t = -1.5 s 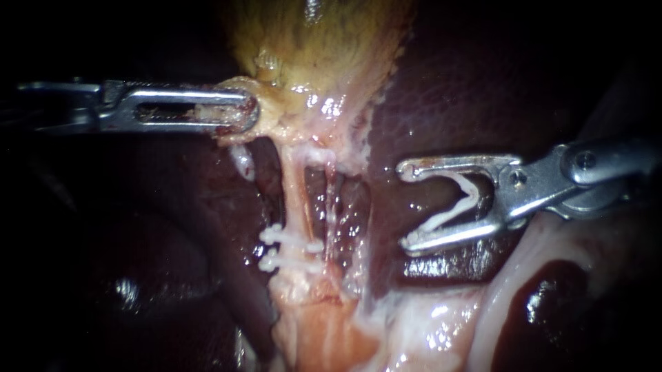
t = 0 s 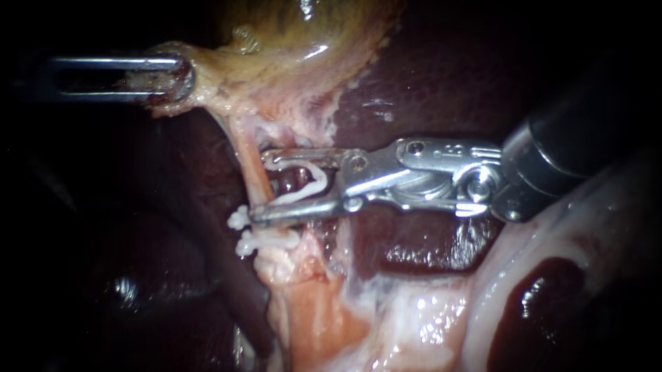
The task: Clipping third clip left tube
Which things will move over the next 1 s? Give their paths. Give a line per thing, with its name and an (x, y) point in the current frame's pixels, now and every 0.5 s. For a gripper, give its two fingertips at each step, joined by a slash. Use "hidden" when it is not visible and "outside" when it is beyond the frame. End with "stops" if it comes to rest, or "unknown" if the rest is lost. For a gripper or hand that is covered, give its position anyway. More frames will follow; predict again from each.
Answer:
white surgical clip: (294, 186) (240, 190) (244, 180)
right gripper: (263, 159)/(250, 217) (203, 164)/(193, 221) (205, 155)/(195, 209)

